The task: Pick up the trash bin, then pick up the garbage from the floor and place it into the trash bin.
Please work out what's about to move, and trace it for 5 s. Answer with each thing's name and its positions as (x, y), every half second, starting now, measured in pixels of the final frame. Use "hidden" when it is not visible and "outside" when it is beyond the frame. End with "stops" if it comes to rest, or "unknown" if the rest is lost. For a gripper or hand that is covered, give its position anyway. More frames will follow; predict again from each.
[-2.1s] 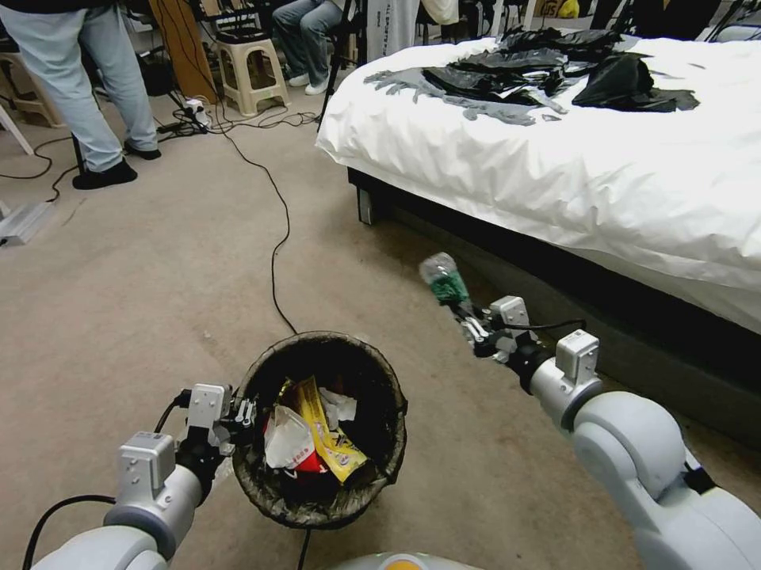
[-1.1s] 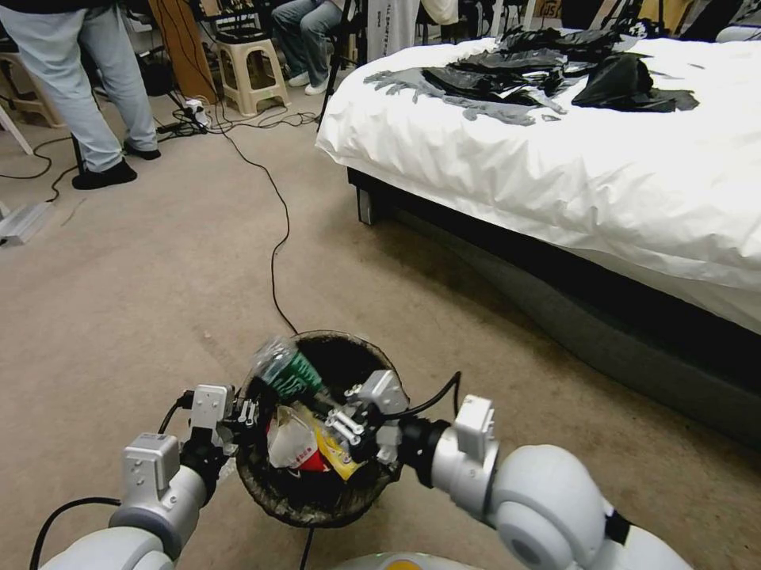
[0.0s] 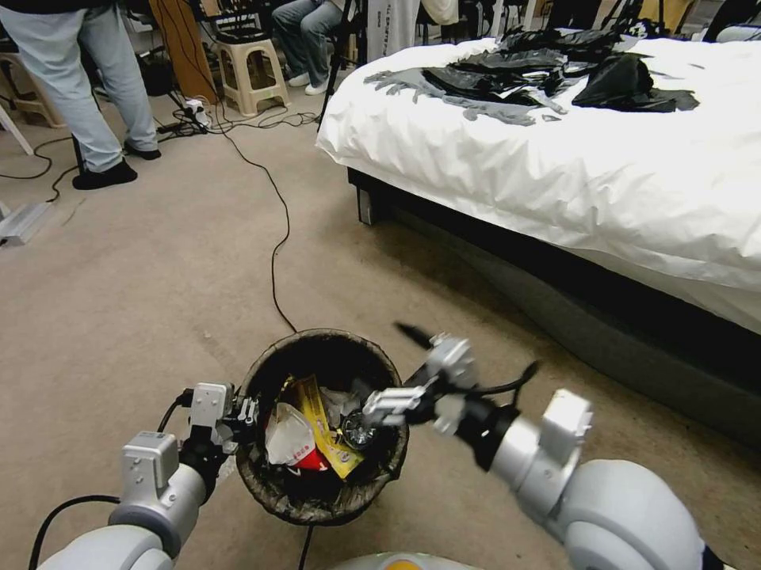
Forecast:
trash bin with black liner: (322, 426) (320, 416) (311, 407) (302, 400) (293, 397) (285, 394) (283, 393) (281, 391) (280, 390) (285, 393) (294, 399)
clear plastic bottle with green label: (358, 427) (357, 417) (349, 407) (341, 398) (332, 394) (325, 391) (324, 390) (322, 389) (322, 388) (325, 392) (331, 400)
robot's left gripper: (253, 390) (249, 382) (247, 379) (224, 374) (211, 376) (212, 374) (207, 373) (207, 371) (205, 370) (209, 371) (228, 374)
robot's right gripper: (376, 358) (551, 260) (618, 333) (611, 354) (603, 359) (602, 366) (593, 371) (589, 374) stops

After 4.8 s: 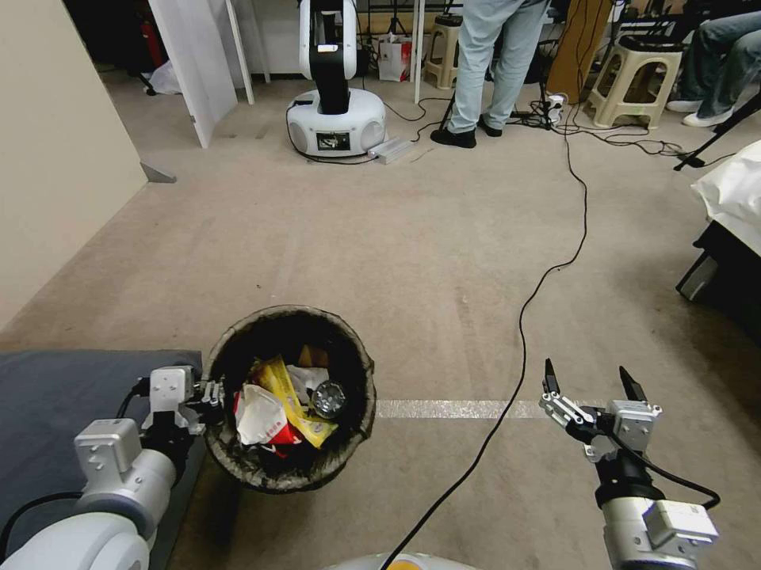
trash bin with black liner: (290, 398) (299, 401) (307, 405) (311, 411) (309, 418) stops
clear plastic bottle with green label: (328, 399) (336, 402) (343, 404) (344, 410) (341, 418) (339, 411) (337, 398) stops
robot's left gripper: (218, 373) (237, 380) (250, 389) (246, 397) (248, 407) (251, 407) (248, 406) (236, 395) (177, 357) (158, 375) (156, 379)
robot's right gripper: (587, 375) (576, 374) (563, 374) (556, 376) (559, 378) (562, 380) (563, 380) (560, 379) (566, 379) stops

